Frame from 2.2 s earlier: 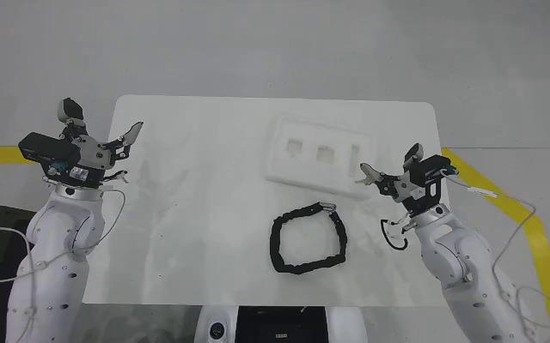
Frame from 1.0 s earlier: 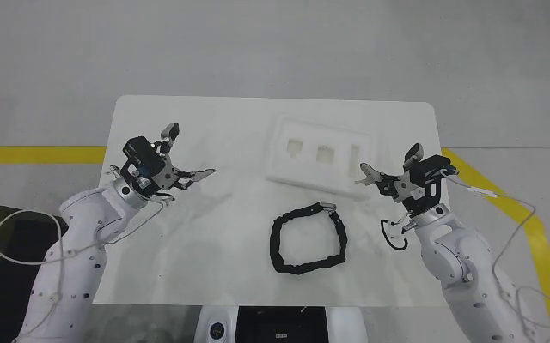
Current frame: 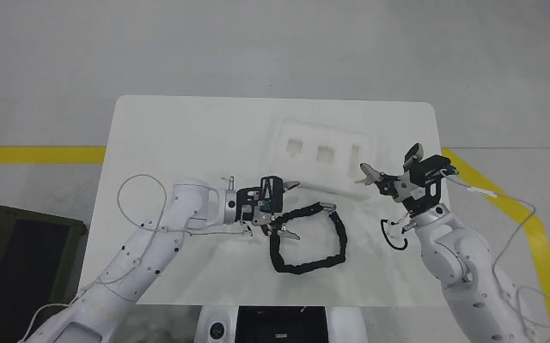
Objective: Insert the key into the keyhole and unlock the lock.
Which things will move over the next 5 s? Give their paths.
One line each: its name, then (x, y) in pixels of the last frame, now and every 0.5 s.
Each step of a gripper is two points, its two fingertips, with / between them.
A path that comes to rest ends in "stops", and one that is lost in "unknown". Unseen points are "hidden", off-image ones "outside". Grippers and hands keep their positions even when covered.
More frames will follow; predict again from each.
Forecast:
black chain lock: (308, 238) (308, 238) (308, 238) (308, 238) (308, 238) (308, 238) (308, 238) (308, 239) (304, 239) (298, 237) (292, 235)
robot's left gripper: (298, 182)/(298, 241) (319, 191)/(314, 247) (326, 190)/(321, 244) (326, 190)/(321, 244) (326, 191)/(319, 244) (330, 197)/(324, 236) (331, 194)/(324, 231) (331, 200)/(328, 223) (330, 208)/(330, 211) (330, 201)/(330, 204) (293, 194)/(293, 197)

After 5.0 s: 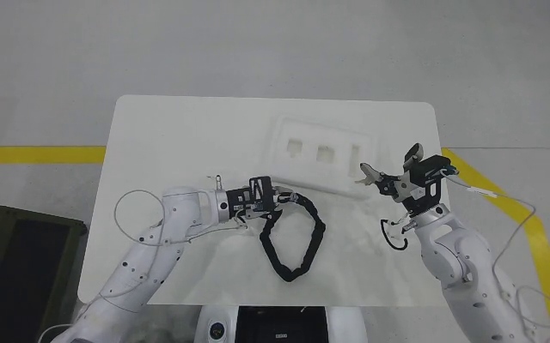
small metal key: (365, 181) (365, 181) (365, 181) (365, 181) (365, 181) (364, 181) (367, 176) (361, 178) (341, 195) (329, 200) (325, 198)
robot's left gripper: (293, 194)/(293, 197) (285, 193)/(285, 196) (285, 193)/(285, 196) (285, 193)/(285, 196) (285, 193)/(285, 196) (285, 193)/(285, 196) (285, 193)/(285, 196) (285, 189)/(286, 193) (299, 191)/(299, 195) (306, 189)/(306, 192) (306, 189)/(306, 192)
robot's right gripper: (358, 167)/(406, 144) (353, 173)/(399, 153) (353, 189)/(387, 180) (353, 178)/(385, 174) (352, 179)/(368, 178) (362, 182)/(363, 182) (367, 173)/(367, 172) (364, 172)/(365, 172) (340, 201)/(340, 200) (331, 198)/(331, 198) (321, 201)/(321, 201)

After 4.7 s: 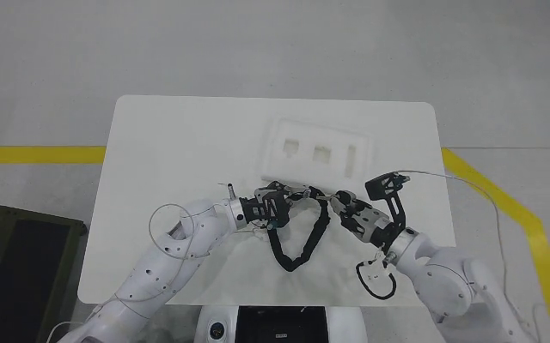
small metal key: (327, 198) (324, 198) (320, 197) (319, 194) (317, 194) (315, 194) (315, 193) (314, 193) (313, 193) stops
robot's right gripper: (329, 198)/(329, 198) (322, 198)/(323, 198) (321, 197)/(321, 197) (322, 195)/(322, 195) (319, 195)/(320, 195) (316, 194)/(317, 194) (317, 192)/(318, 192) (316, 192)/(317, 192) (316, 192)/(316, 192) (311, 192)/(312, 192) (299, 195)/(322, 189)

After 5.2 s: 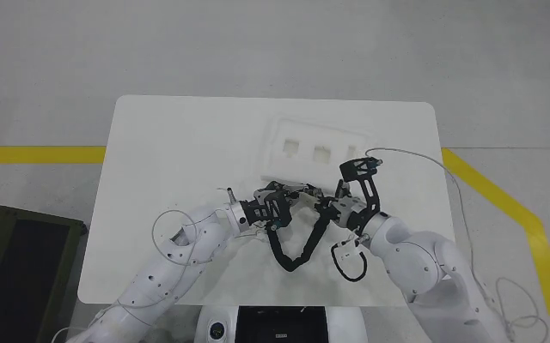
black chain lock: (297, 226) (297, 227) (295, 232) (291, 233) (290, 234) stops
small metal key: (309, 191) (313, 195) (308, 202) (306, 204) (304, 201) (301, 198) (298, 200) stops
robot's left gripper: (304, 187)/(304, 189) (305, 191)/(305, 194) (300, 197)/(300, 201) (296, 201)/(296, 204) (293, 196)/(293, 199) (291, 199)/(290, 202) (288, 201)/(288, 204) stops
robot's right gripper: (296, 197)/(333, 186) (308, 212)/(344, 178) (308, 234)/(335, 181) (301, 239)/(323, 180) (300, 236)/(319, 177) (297, 227)/(319, 169) (303, 228)/(318, 169) (308, 224)/(308, 174) (303, 212)/(303, 189) (298, 210)/(297, 194) (298, 204)/(297, 203)

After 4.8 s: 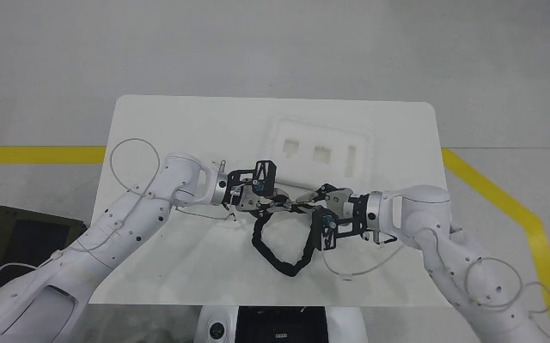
black chain lock: (287, 237) (287, 236) (288, 236) (288, 236) (287, 235) (281, 232) (278, 230) (274, 227) (271, 224) (256, 215) (251, 215)
small metal key: (297, 202) (296, 202) (295, 201) (294, 200) (292, 197) (284, 195) (284, 192) (283, 189) (282, 184) (243, 155) (230, 159)
robot's left gripper: (288, 203)/(287, 207) (288, 203)/(287, 207) (289, 204)/(288, 207) (287, 201)/(287, 204) (285, 200)/(285, 203) (278, 194)/(278, 197) (280, 194)/(280, 197) (279, 191)/(279, 195) (269, 186)/(270, 189) (233, 161)/(235, 164) (217, 167)/(218, 169)
robot's right gripper: (297, 203)/(297, 202) (292, 203)/(292, 201) (288, 199)/(289, 198) (291, 200)/(292, 198) (290, 197)/(290, 196) (288, 192)/(288, 191) (287, 191)/(288, 190) (283, 191)/(283, 190) (280, 210)/(303, 165) (305, 209)/(336, 158) (339, 194)/(381, 153)

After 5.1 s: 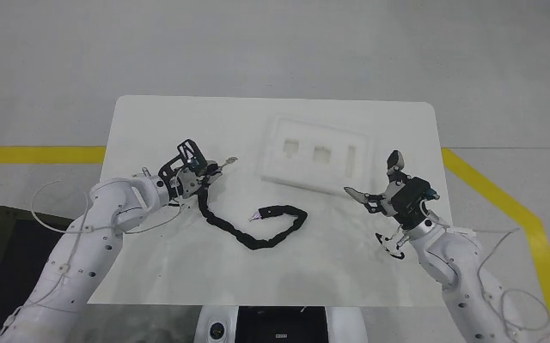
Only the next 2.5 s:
robot's left gripper: (219, 169)/(220, 171) (217, 161)/(229, 183) (184, 128)/(219, 171) (119, 117)/(176, 144) (101, 118)/(160, 137) (101, 118)/(160, 137)

